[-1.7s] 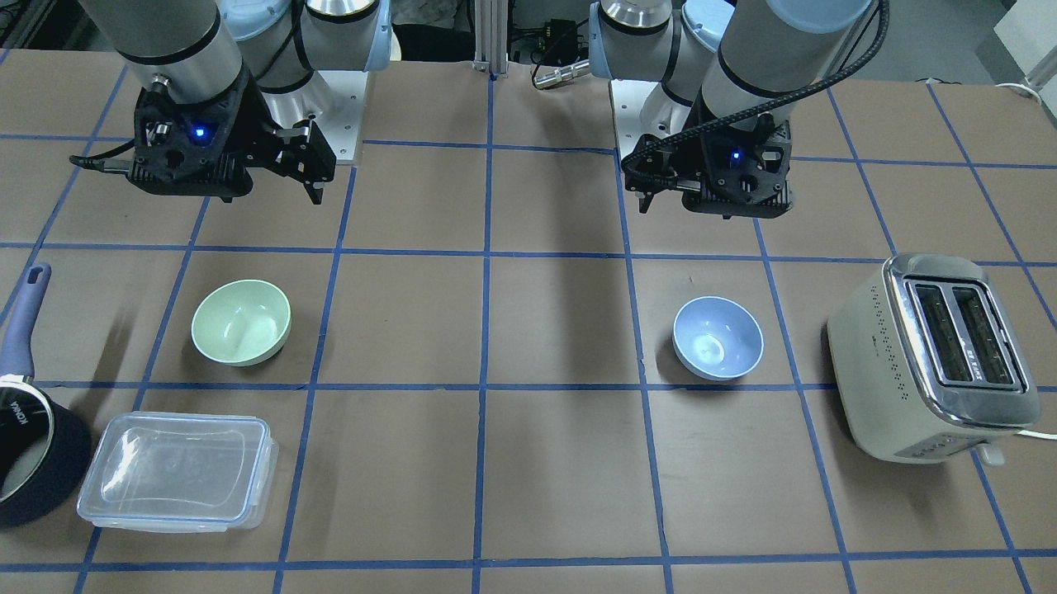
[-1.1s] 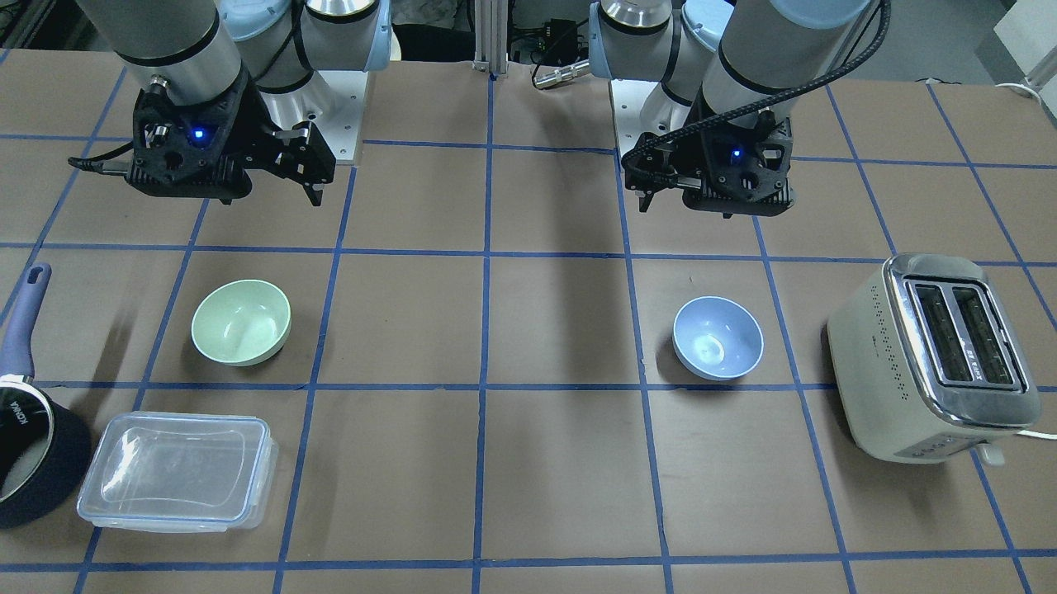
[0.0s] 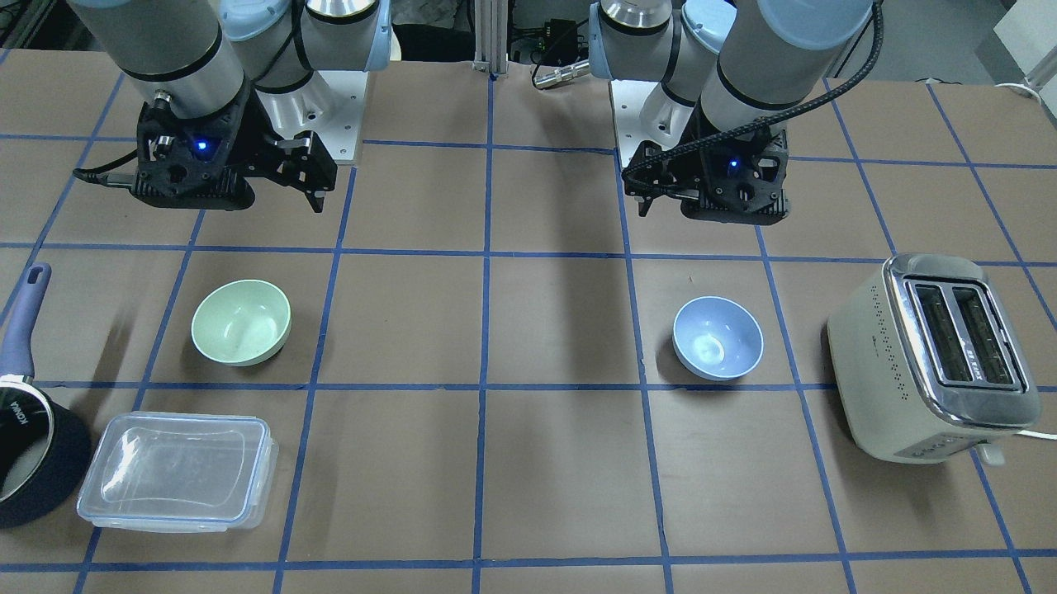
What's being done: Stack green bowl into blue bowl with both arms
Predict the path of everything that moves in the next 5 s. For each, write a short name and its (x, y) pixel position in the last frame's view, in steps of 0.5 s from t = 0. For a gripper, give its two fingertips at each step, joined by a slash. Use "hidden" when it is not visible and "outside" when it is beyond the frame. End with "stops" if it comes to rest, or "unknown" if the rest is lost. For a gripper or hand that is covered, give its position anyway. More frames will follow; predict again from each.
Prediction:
blue bowl: (717, 338) (717, 338) (717, 338) (717, 338) (717, 338) (717, 338) (717, 338) (717, 338) (707, 341) (654, 353) (588, 354)
robot's left gripper: (719, 216)/(646, 211) (722, 215)/(648, 210) (723, 216)/(650, 212) (762, 249)/(694, 249) (783, 288)/(724, 293) (787, 310)/(731, 318) (782, 320)/(730, 328) (771, 322)/(731, 329) (759, 328)/(757, 329) (742, 341)/(740, 341) (619, 342)/(616, 343)
robot's right gripper: (323, 211)/(244, 210) (319, 211)/(240, 209) (318, 211)/(239, 209) (315, 211)/(235, 209) (315, 212)/(235, 209) (315, 213)/(235, 210) (315, 214)/(235, 212) (314, 215)/(234, 212) (311, 215)/(230, 212) stops

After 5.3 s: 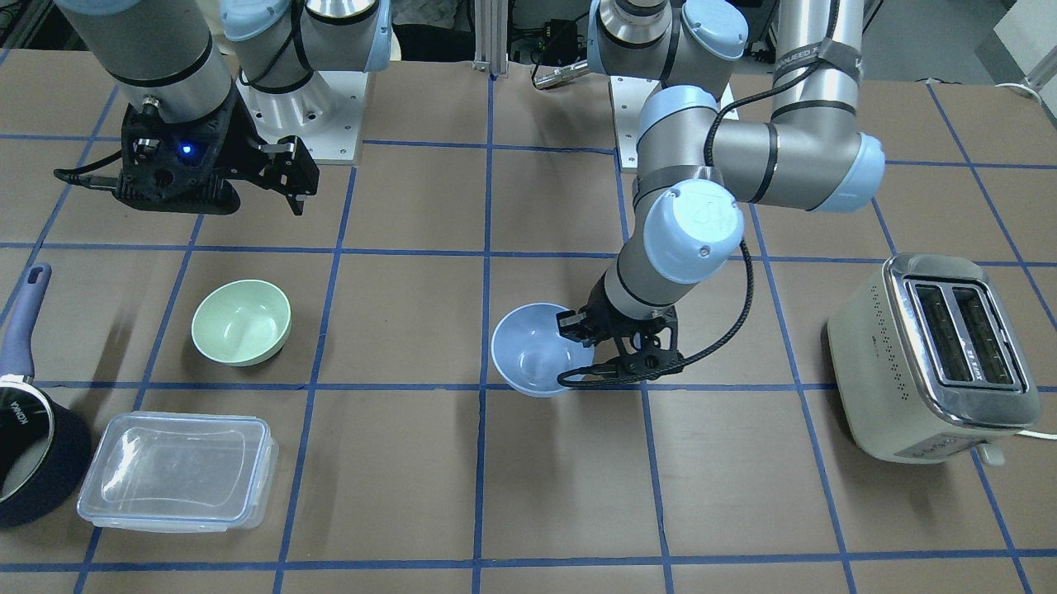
green bowl: (241, 322) (241, 322) (241, 322) (241, 322) (241, 322) (241, 322) (241, 322) (229, 324) (208, 327) (194, 331) (282, 338)
blue bowl: (542, 348) (499, 344) (493, 344) stops
robot's left gripper: (570, 338)/(567, 338) (541, 337)/(538, 337) (545, 344)/(528, 345) (603, 351)/(543, 353) (695, 349)/(627, 349) (712, 350)/(644, 350) stops
robot's right gripper: (303, 213)/(221, 209) (303, 213)/(221, 209) (304, 213)/(223, 209) (305, 217)/(225, 213) (303, 272)/(227, 268) (296, 343)/(229, 335) (297, 352)/(237, 335) (300, 347)/(245, 330) (269, 337)/(257, 333) (253, 336)/(250, 335) (337, 349)/(334, 348)

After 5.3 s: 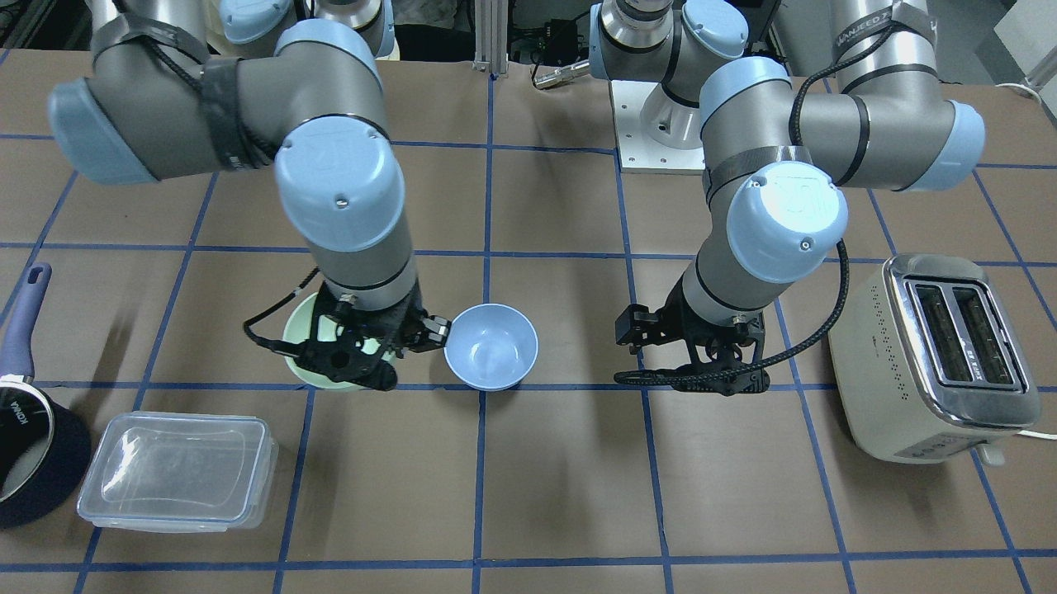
green bowl: (335, 343) (395, 337) (455, 331) (487, 330) (489, 334) stops
robot's left gripper: (707, 346)/(639, 345) (732, 353)/(661, 354) (747, 354)/(676, 357) (745, 353)/(675, 356) (746, 353)/(675, 356) (747, 341)/(675, 344) (711, 288)/(638, 294) (683, 241)/(608, 240) (711, 229)/(635, 216) stops
robot's right gripper: (421, 349)/(418, 349) (507, 344)/(505, 343) (532, 336)/(529, 336) (539, 336)/(536, 336) (555, 336)/(515, 327) (521, 302)/(452, 291) (415, 259)/(336, 256) (356, 236)/(272, 240) (328, 224)/(243, 231) (325, 210)/(241, 215) (331, 199)/(250, 197)

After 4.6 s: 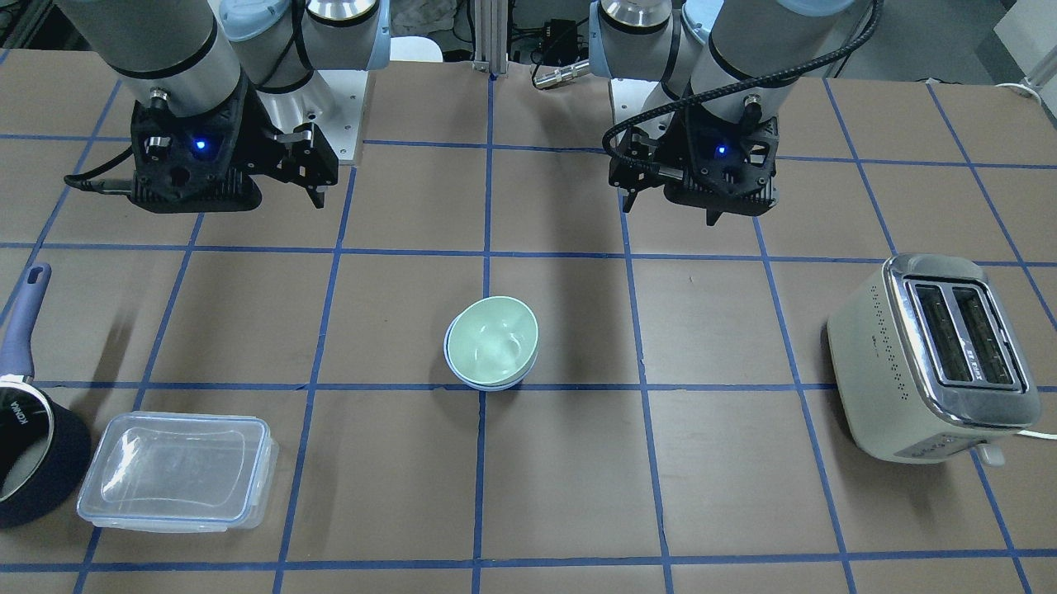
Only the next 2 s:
robot's right gripper: (324, 207)/(241, 210) (334, 200)/(254, 198) (330, 190)/(250, 188) (329, 176)/(249, 173) (330, 181)/(251, 179)

